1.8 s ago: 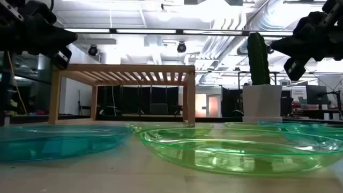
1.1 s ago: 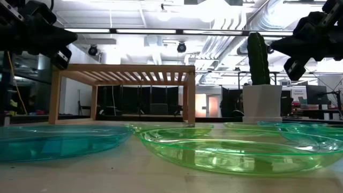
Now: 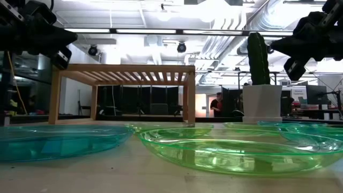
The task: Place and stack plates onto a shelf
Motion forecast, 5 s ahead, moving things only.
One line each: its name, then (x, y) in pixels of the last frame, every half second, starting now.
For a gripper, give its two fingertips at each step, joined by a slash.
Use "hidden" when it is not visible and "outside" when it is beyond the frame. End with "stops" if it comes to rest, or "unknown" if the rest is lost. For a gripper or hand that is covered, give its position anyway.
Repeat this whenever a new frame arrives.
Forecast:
translucent green plate: (259, 129) (259, 129) (259, 129) (259, 129) (259, 129) (259, 129) (259, 129) (259, 129) (259, 129) (256, 115) (243, 82)
robot's right gripper: (272, 47)/(272, 47) (272, 47)/(272, 47) (272, 47)/(272, 47) (263, 42)/(263, 42) (245, 28)/(246, 33) (288, 93)/(296, 97) (292, 113)/(302, 115) (285, 128)/(295, 129) (291, 130)/(291, 130) (282, 113)/(282, 113) (268, 72)/(268, 72)

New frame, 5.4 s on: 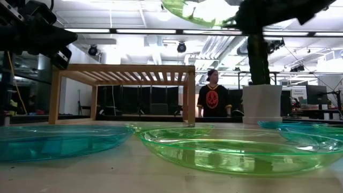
translucent green plate: (199, 9) (170, 46) (167, 65) stops
robot's left gripper: (76, 37)/(76, 37) (76, 37)/(76, 37) (76, 37)/(76, 37) (76, 37)/(76, 37) (76, 37)/(76, 37) (76, 37)/(76, 37) (77, 26)/(77, 26) outside (73, 61)/(70, 43) (56, 125)/(67, 115) (51, 140)/(62, 131)
robot's right gripper: (219, 25)/(219, 25) (187, 48)/(187, 48) (186, 64)/(186, 64) (185, 63)/(187, 65) (186, 55)/(191, 61) (212, 30)/(215, 40) outside/(220, 11) outside/(220, 11) (221, 7)/(221, 19) (227, 30)/(229, 40) (228, 32)/(230, 42)

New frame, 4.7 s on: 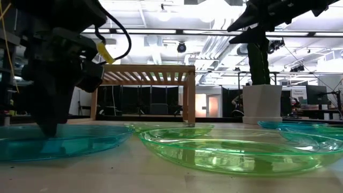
translucent blue plate: (55, 142) (55, 142) (64, 49) (80, 52) (96, 55) (108, 58) (103, 59) (103, 66) stops
robot's left gripper: (51, 134)/(63, 123) (52, 139)/(55, 137) (55, 70)/(55, 70) (97, 14)/(97, 14) (90, 44)/(90, 44) (90, 57)/(90, 57) (90, 60)/(90, 60) (89, 62)/(92, 60) (100, 21)/(103, 15) outside outside
robot's right gripper: (228, 32)/(230, 42) (228, 32)/(230, 42) (228, 32)/(230, 42) (226, 36)/(229, 45) (225, 38)/(229, 47) (225, 37)/(229, 47) (225, 37)/(229, 47) (225, 37)/(229, 47) (218, 9)/(219, 21) (217, 5)/(218, 17) (217, 5)/(218, 17)

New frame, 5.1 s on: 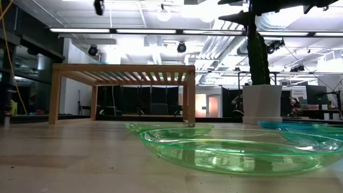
translucent green plate: (169, 132) (169, 132) (169, 132) (169, 132) (169, 132) (168, 130) (174, 36) (174, 27) (170, 57) (169, 64) (168, 65)
robot's right gripper: (217, 5)/(218, 17) (218, 4)/(218, 16) (212, 19)/(215, 34) (213, 107)/(225, 118) (197, 121)/(209, 132) (205, 130)/(206, 131) (198, 51)/(198, 51) (188, 34)/(188, 34) (189, 57)/(189, 57) (189, 64)/(189, 64) (184, 57)/(190, 65)

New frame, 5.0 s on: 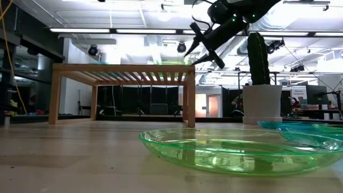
translucent blue plate: (292, 126) (292, 126) (292, 126) (292, 126) (292, 126) (292, 126) (292, 123) (291, 111) (291, 98) (262, 66) (176, 21)
robot's right gripper: (184, 57)/(190, 65) (184, 52)/(191, 62) (209, 17)/(214, 29) (224, 7)/(229, 20) (271, 73)/(279, 76) (274, 117)/(280, 111) (272, 128)/(277, 120) (275, 127)/(276, 126) (283, 108)/(283, 108) (260, 41)/(260, 41) outside

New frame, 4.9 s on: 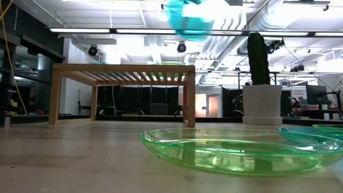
translucent blue plate: (190, 18) (121, 33) (113, 57) (109, 57) (105, 65) (105, 65) (105, 65) (105, 65) (105, 65) hidden hidden
translucent green plate: (244, 151) (244, 151) (244, 151) (244, 151) (244, 151) (244, 151) (244, 151) (244, 151) (244, 151) (207, 112) (208, 115)
robot's left gripper: outside outside outside outside outside outside outside outside (146, 19)/(148, 2) (159, 108)/(170, 92) (174, 130)/(187, 116)
robot's right gripper: outside (126, 26)/(126, 26) (115, 52)/(115, 52) (111, 53)/(111, 53) (109, 53)/(113, 49) (147, 31)/(149, 33) (203, 14)/(204, 22) outside/(224, 3) outside/(227, 8) (230, 2)/(232, 18) (230, 2)/(232, 18)

